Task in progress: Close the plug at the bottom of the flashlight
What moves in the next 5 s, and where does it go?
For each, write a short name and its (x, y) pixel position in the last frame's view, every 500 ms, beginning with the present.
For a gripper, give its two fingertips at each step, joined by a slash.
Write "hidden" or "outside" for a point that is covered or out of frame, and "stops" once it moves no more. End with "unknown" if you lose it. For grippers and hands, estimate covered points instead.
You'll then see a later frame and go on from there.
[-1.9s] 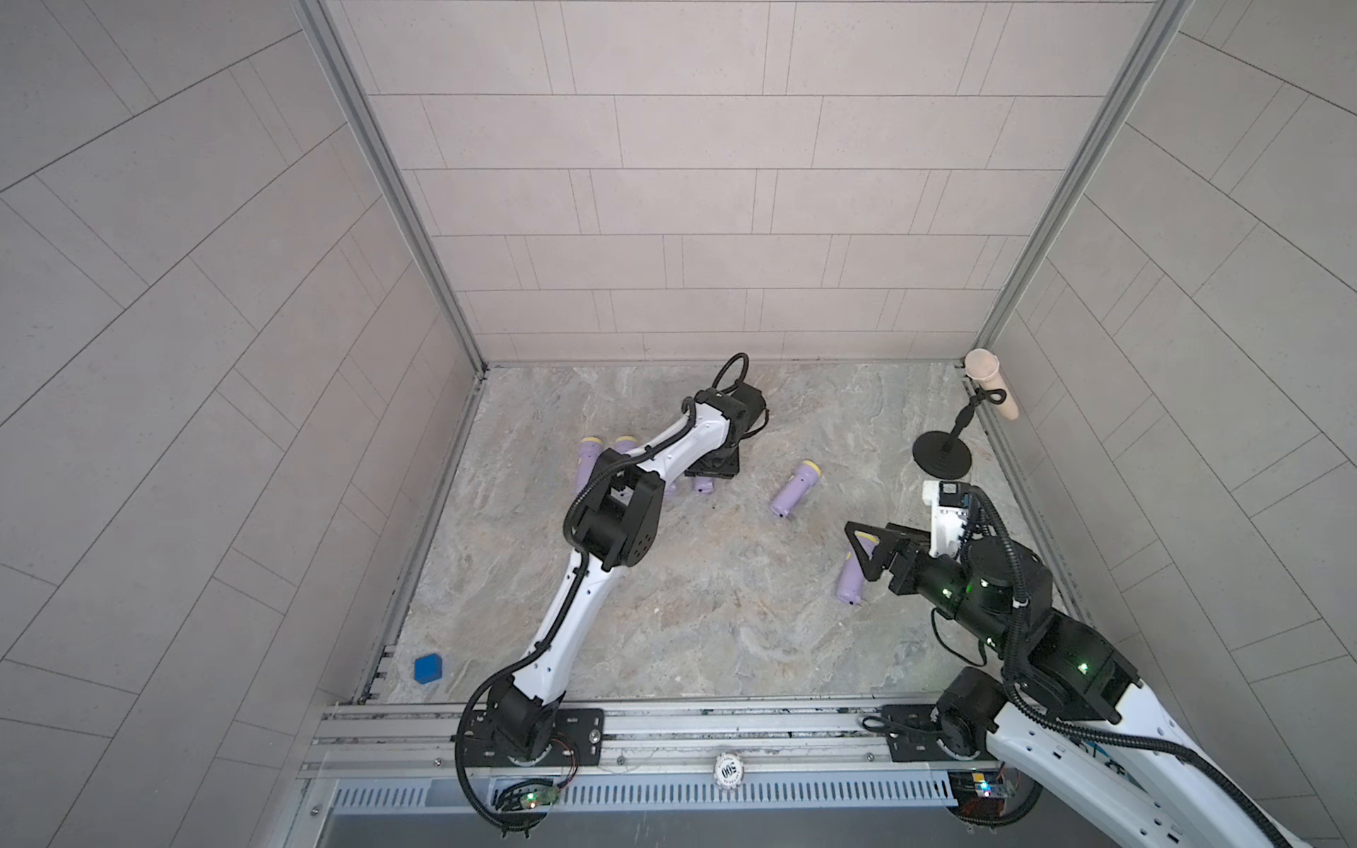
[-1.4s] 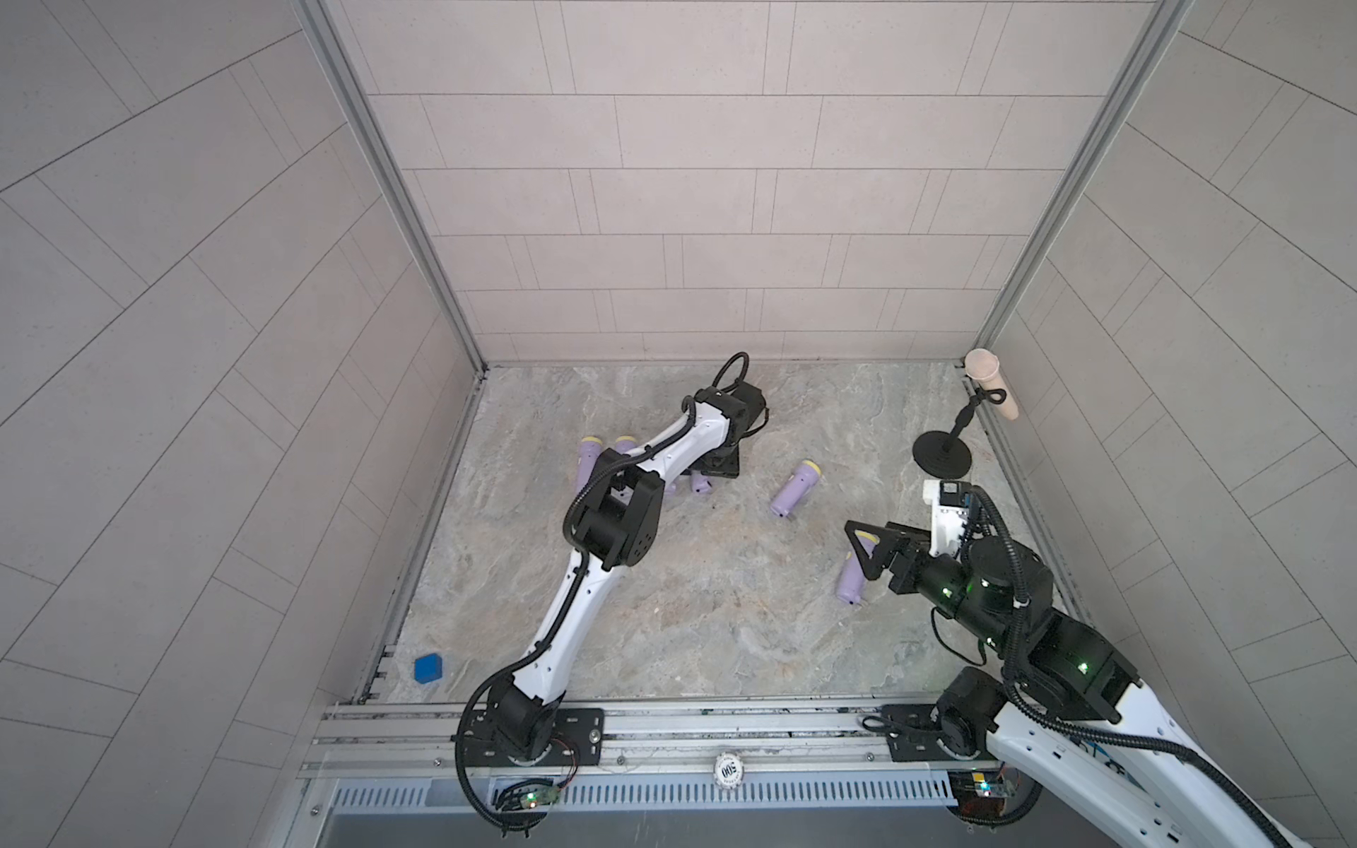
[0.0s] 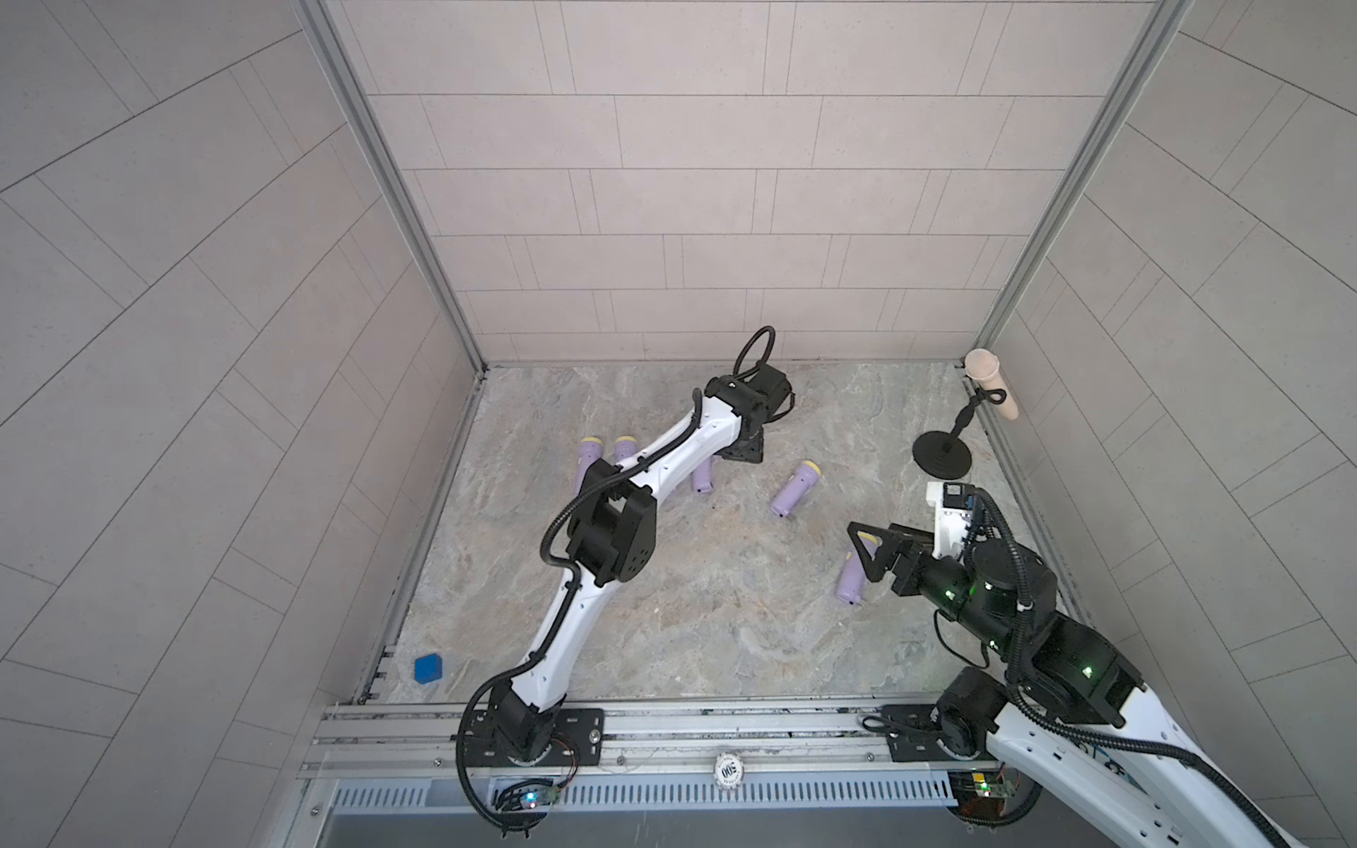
left gripper: (719, 456)/(751, 458) (743, 470)/(774, 479) (767, 484)/(797, 500) stops
right gripper: (850, 524)/(871, 581) (864, 531)/(883, 587) (877, 538)/(894, 593) stops

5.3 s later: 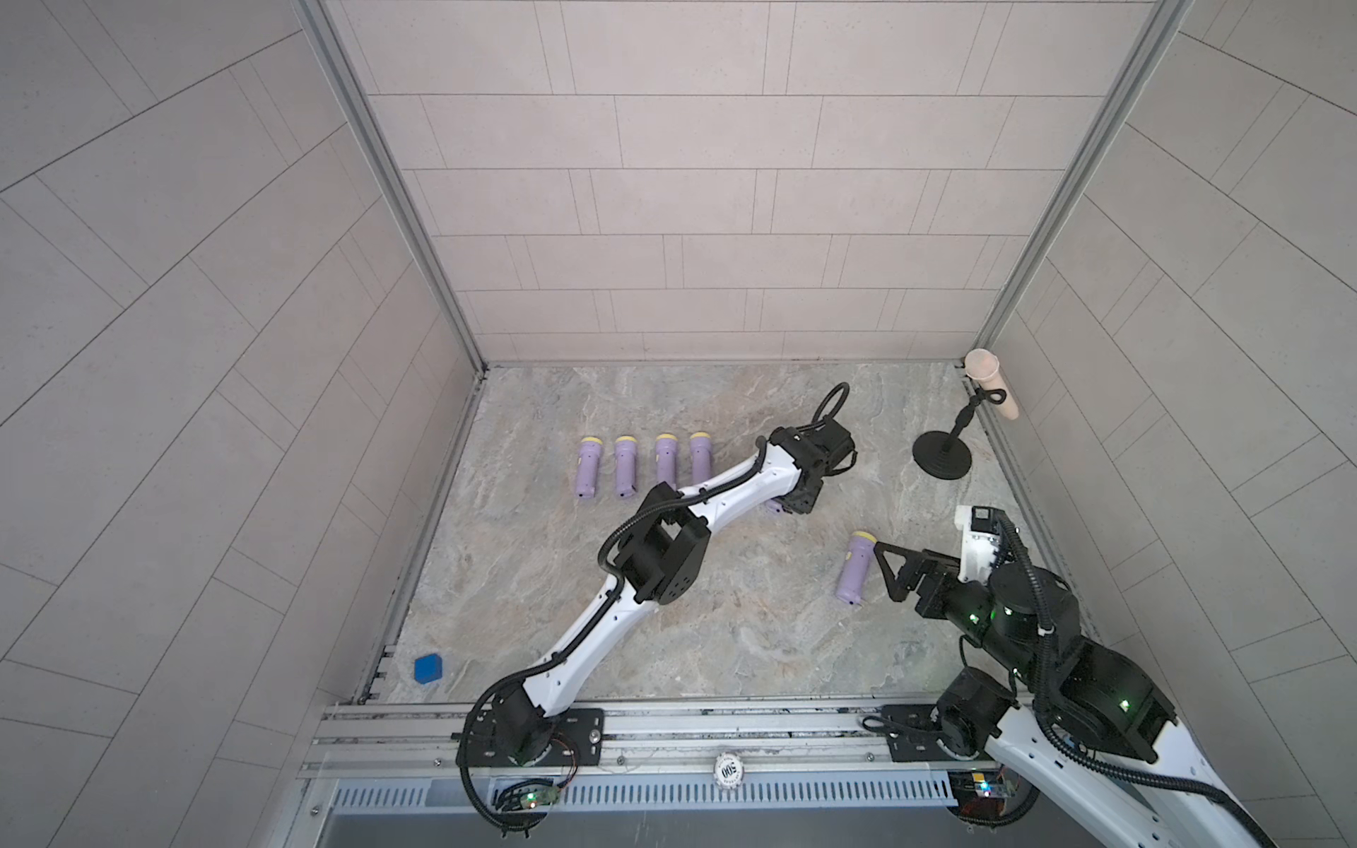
purple flashlight with yellow rim: (795, 488) (795, 488) (793, 488) (789, 490) (789, 491) (789, 492) (789, 492) (789, 492) (787, 486) (777, 462) (764, 448)
left gripper: (776, 488)/(804, 507) (778, 490)/(806, 509) (778, 490)/(804, 507) (778, 494)/(798, 507) (775, 497)/(794, 510) (778, 493)/(797, 506) (778, 494)/(797, 507) (778, 494)/(797, 507) (776, 490)/(796, 501) (768, 470)/(790, 475) (765, 449)/(781, 455)
right gripper: (876, 543)/(895, 600) (874, 545)/(893, 602) (874, 545)/(893, 602) (868, 547)/(887, 604) (864, 548)/(885, 604) (863, 550)/(884, 605) (865, 551)/(884, 606) (863, 551)/(884, 606) (858, 549)/(880, 604) (843, 534)/(866, 586) (819, 503)/(843, 552)

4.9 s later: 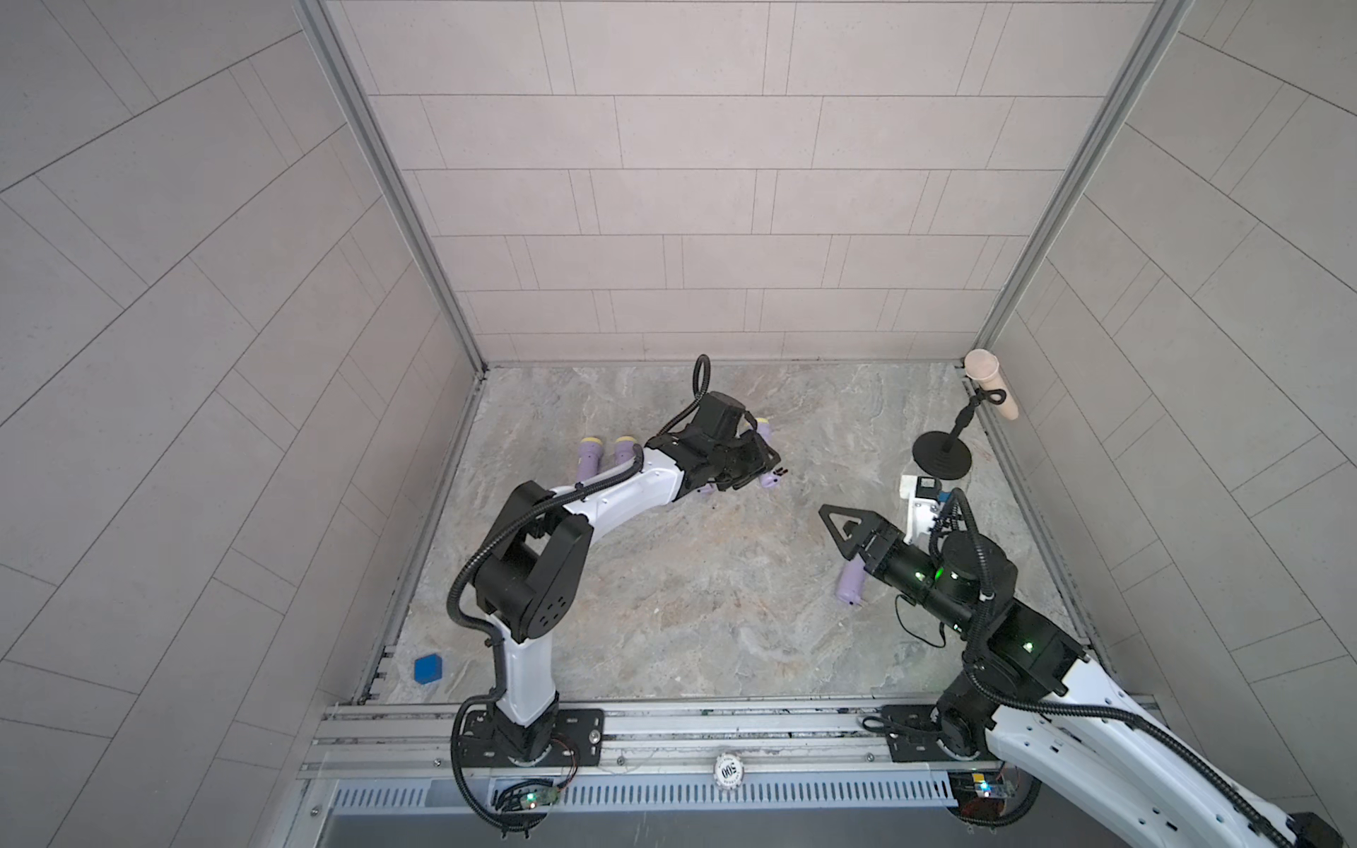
purple flashlight with yellow rim: (763, 452) (767, 433) (772, 422) (778, 424) (784, 426) stops
left gripper: (763, 452)/(780, 460) (770, 441)/(786, 436) (776, 434)/(791, 421) (782, 435)/(795, 424) stops
right gripper: (821, 507)/(846, 558) (814, 487)/(830, 528) (805, 470)/(814, 505) (799, 456)/(806, 490) (806, 445)/(808, 471) (799, 447)/(801, 462) stops

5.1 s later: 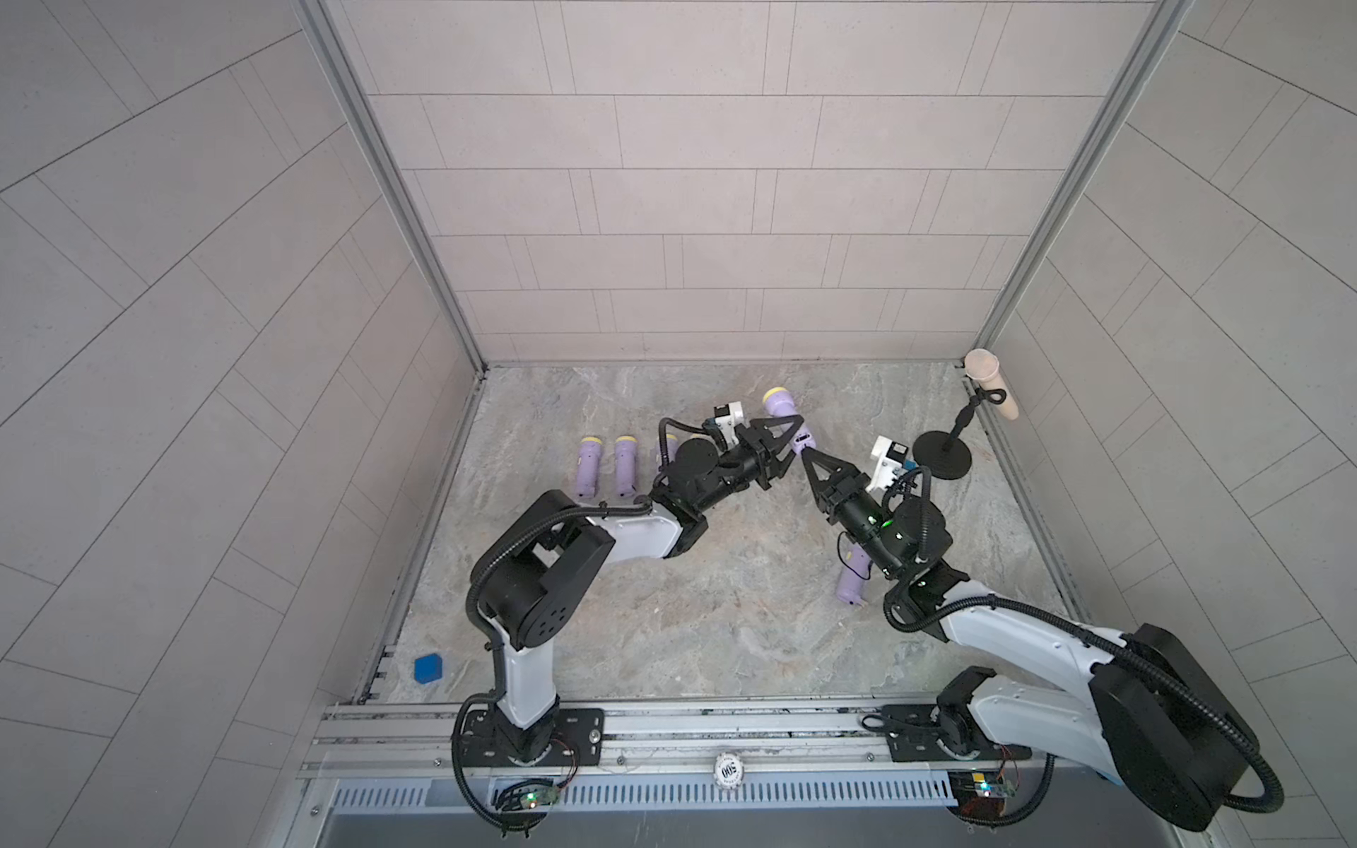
purple flashlight with yellow rim: (789, 420) (791, 420) (793, 422) (792, 427) (779, 444) (757, 449) (749, 456) (744, 460) stops
left gripper: (791, 430)/(804, 418) (793, 430)/(806, 418) (796, 431)/(808, 421) (795, 438)/(808, 428) (781, 456)/(795, 446) (755, 460)/(774, 456) (740, 466)/(761, 466) (734, 469)/(757, 469) stops
right gripper: (801, 447)/(804, 452) (804, 449)/(806, 454) (809, 451)/(809, 457) (818, 457)/(822, 468) (848, 463)/(861, 509) (850, 477)/(867, 528) (859, 496)/(876, 551) (857, 505)/(876, 560) (853, 514)/(874, 567) stops

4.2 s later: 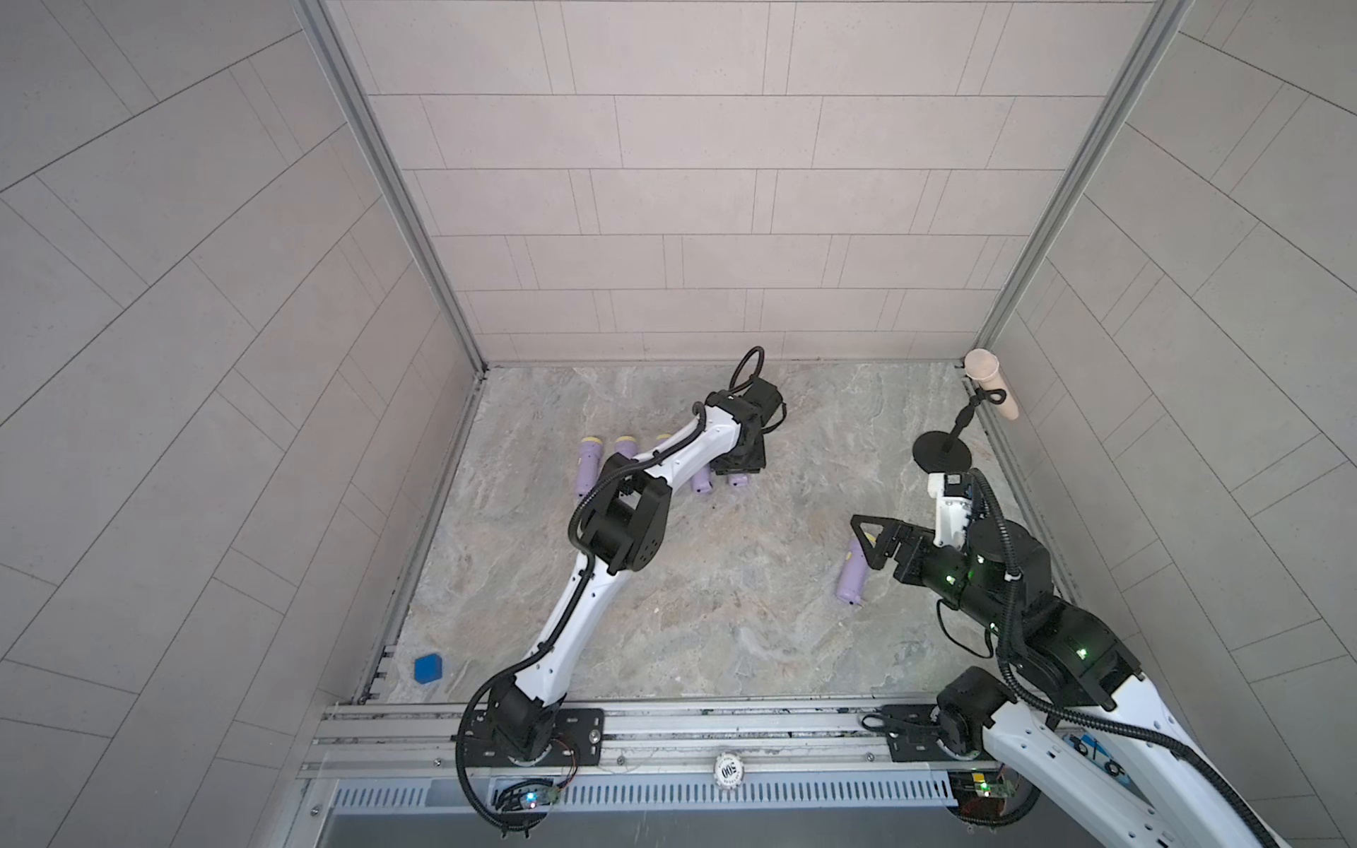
left gripper: (727, 466)/(751, 466) (727, 467)/(751, 467) (727, 468)/(751, 468) (727, 469)/(751, 469) (724, 467)/(755, 467) (726, 465)/(759, 465) (739, 452)/(773, 452) (750, 455)/(784, 457) (778, 505)/(812, 511) (806, 553)/(840, 564) (835, 578)/(869, 592)
right gripper: (852, 515)/(874, 568) (850, 517)/(871, 567) (847, 518)/(868, 567) (844, 519)/(865, 566) (844, 519)/(865, 566) (843, 519)/(864, 565) (844, 523)/(862, 565) (861, 530)/(871, 568) (888, 530)/(895, 568) (915, 530)/(919, 568) (932, 524)/(936, 567)

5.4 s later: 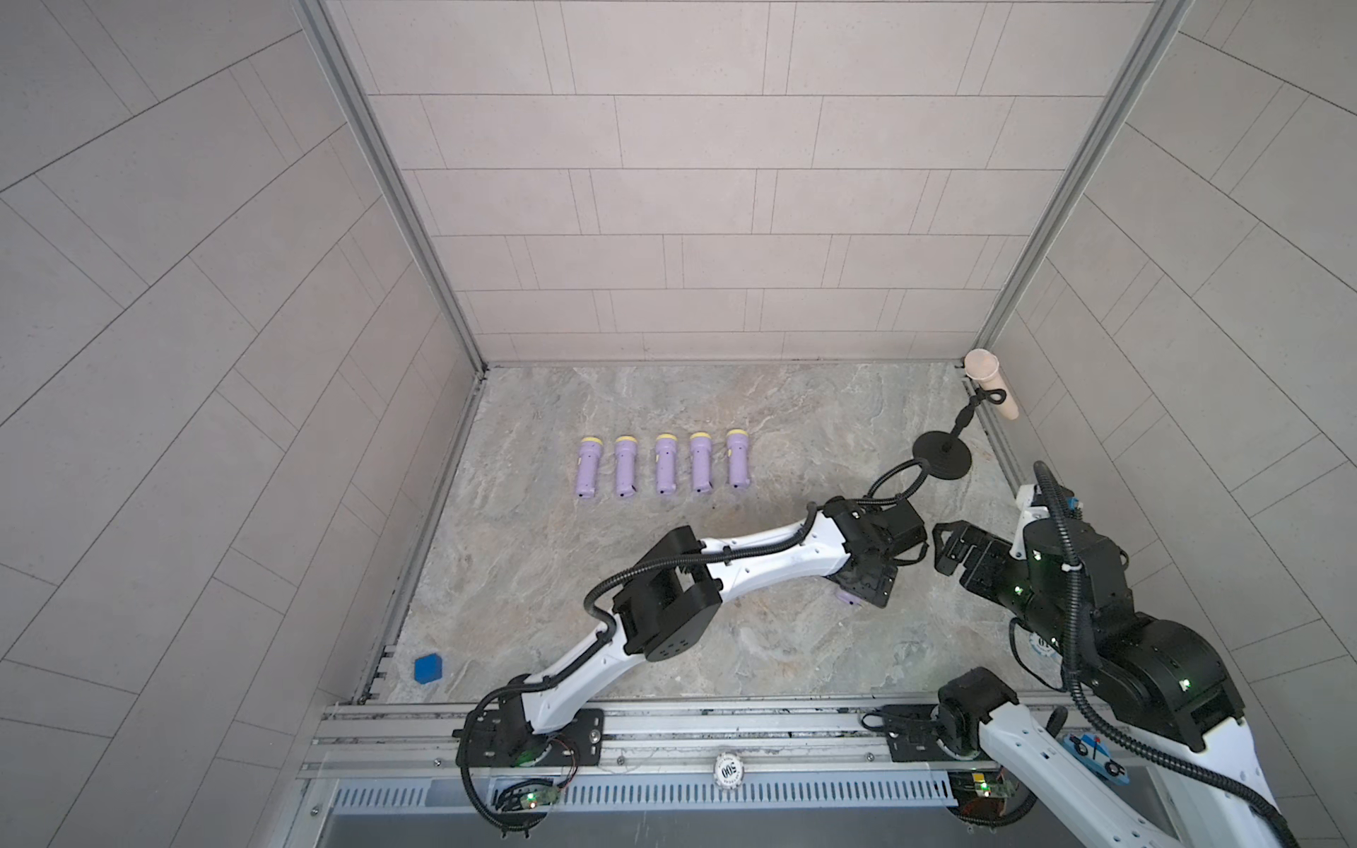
purple flashlight with yellow rim: (857, 566) (857, 566) (857, 566) (857, 566) (857, 566) (856, 566) (854, 566) (852, 564) (846, 545) (837, 525) (808, 490)
left gripper: (842, 585)/(876, 602) (844, 583)/(880, 600) (840, 581)/(876, 598) (840, 579)/(871, 594) (842, 579)/(867, 589) (841, 579)/(865, 589) (840, 578)/(863, 589) (840, 577)/(863, 587) (833, 559)/(856, 569) (825, 540)/(848, 548) (795, 505)/(820, 510)
right gripper: (935, 526)/(939, 570) (935, 530)/(941, 575) (933, 532)/(937, 579) (931, 532)/(937, 579) (930, 533)/(935, 581) (928, 534)/(932, 581) (926, 534)/(930, 581) (925, 534)/(929, 581) (920, 531)/(928, 579) (914, 527)/(925, 576) (888, 512)/(908, 561)

